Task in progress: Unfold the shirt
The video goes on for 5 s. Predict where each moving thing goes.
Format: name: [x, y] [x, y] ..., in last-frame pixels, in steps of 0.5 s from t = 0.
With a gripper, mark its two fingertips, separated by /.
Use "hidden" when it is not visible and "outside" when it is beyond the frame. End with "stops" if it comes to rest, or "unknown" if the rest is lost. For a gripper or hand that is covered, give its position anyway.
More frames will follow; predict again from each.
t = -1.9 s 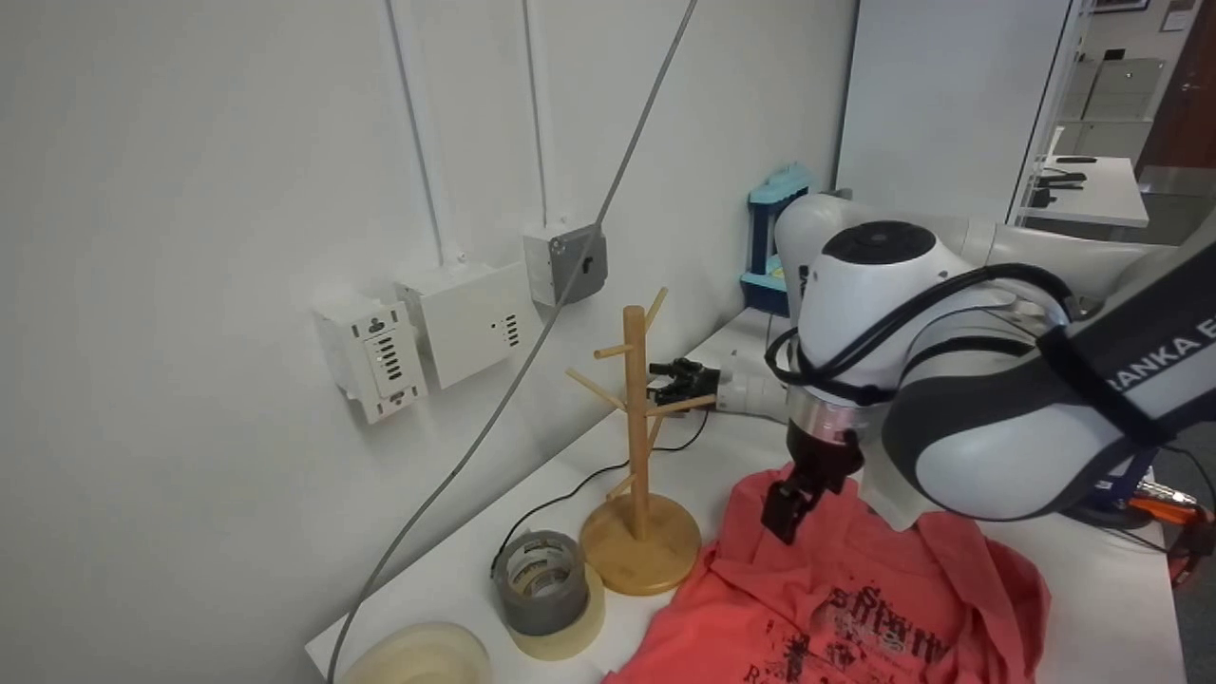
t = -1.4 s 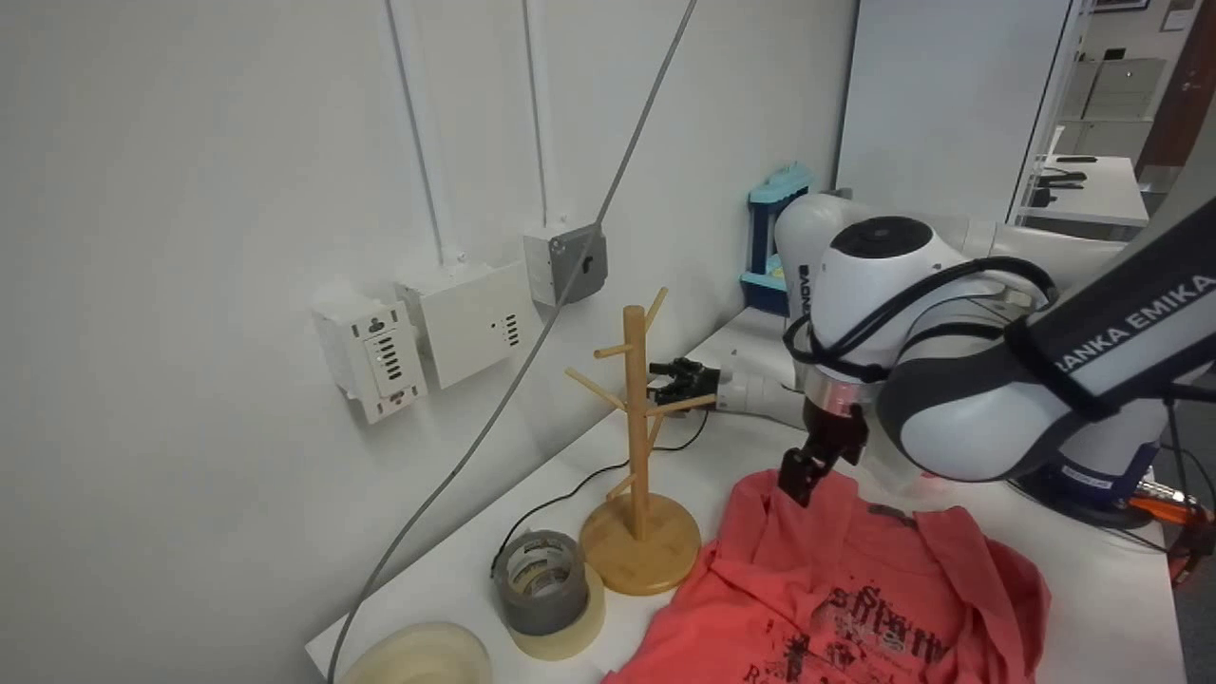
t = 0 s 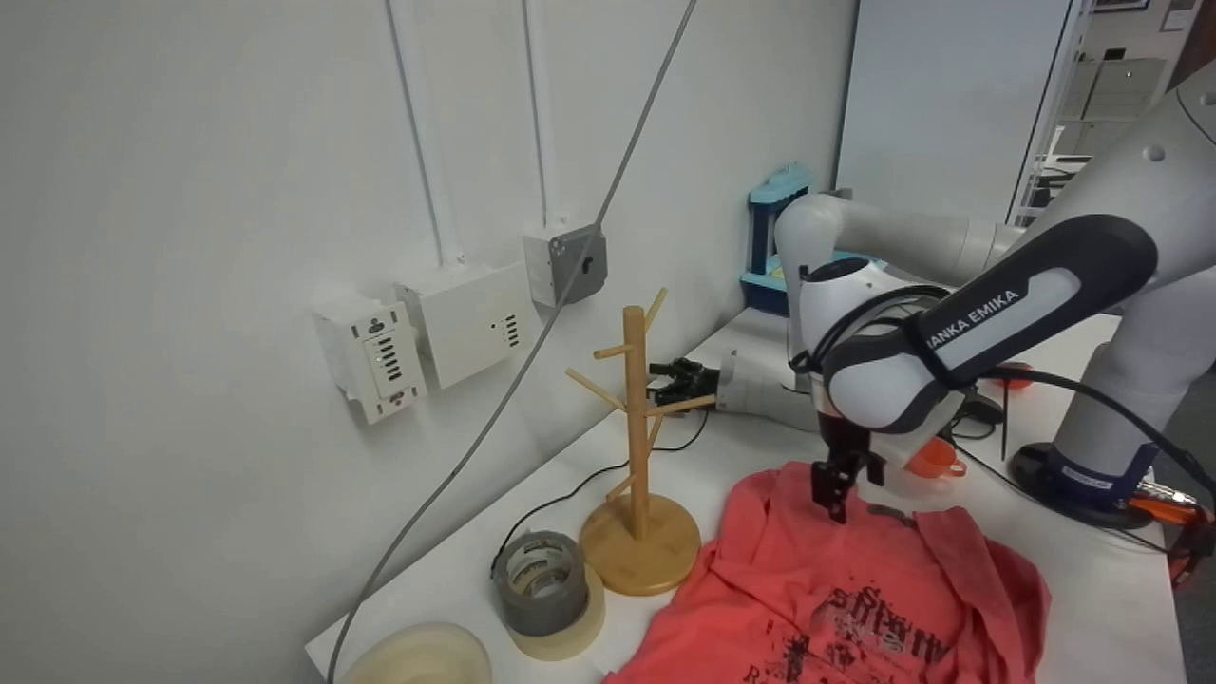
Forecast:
gripper: [878, 483]/[843, 518] [877, 485]/[842, 521] [869, 472]/[837, 508] [890, 466]/[861, 500] [881, 486]/[854, 516] [860, 482]/[833, 512] [853, 480]/[826, 509] [856, 480]/[829, 510] [857, 480]/[837, 503] [849, 492]/[844, 498] [860, 477]/[846, 498]

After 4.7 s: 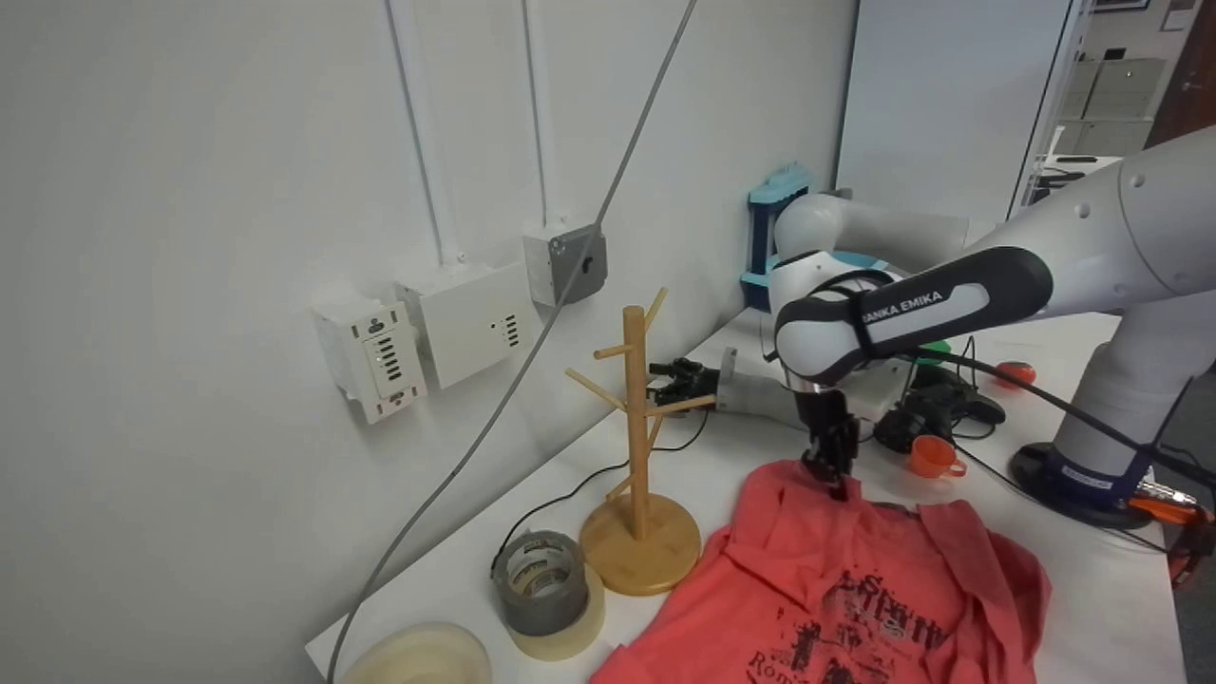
gripper: [850, 490]/[845, 497] [863, 470]/[845, 498] [862, 473]/[849, 495] [860, 471]/[851, 488] [855, 477]/[854, 477] [847, 472]/[846, 472] [802, 461]/[801, 461] [795, 508]/[795, 509] [790, 568]/[790, 569] [771, 591]/[770, 593] [772, 585]/[765, 612]

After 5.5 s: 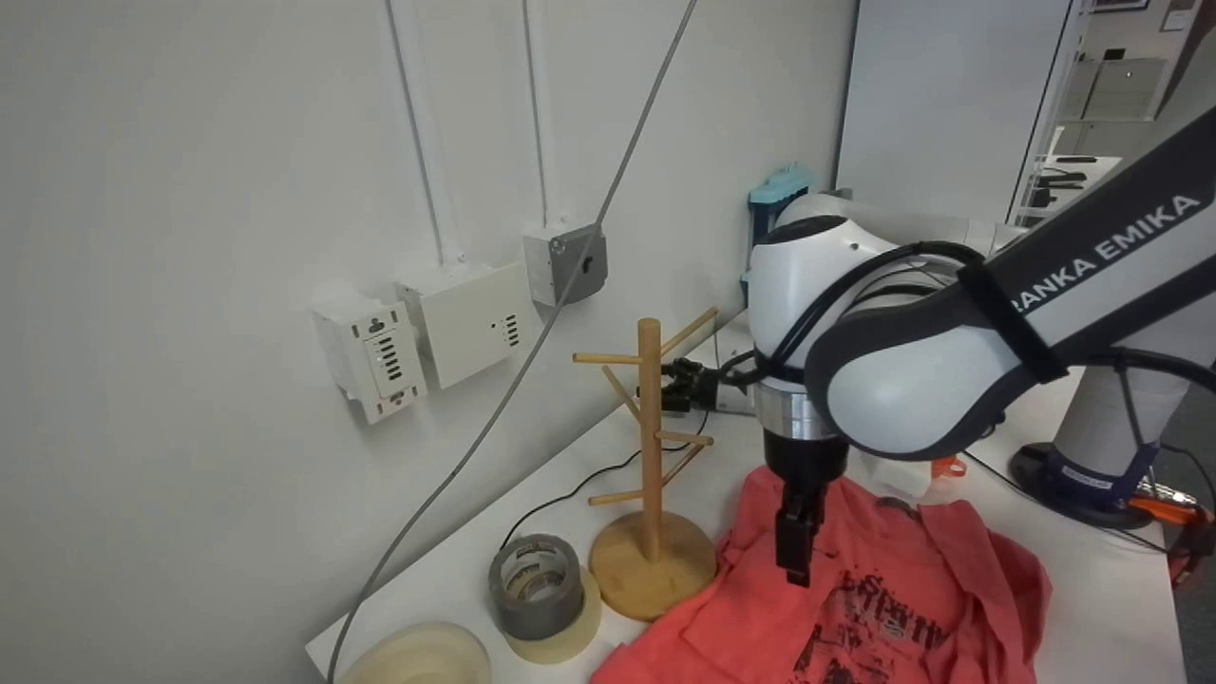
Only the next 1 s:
gripper: [813, 522]/[800, 579] [867, 482]/[851, 540] [925, 462]/[904, 519]

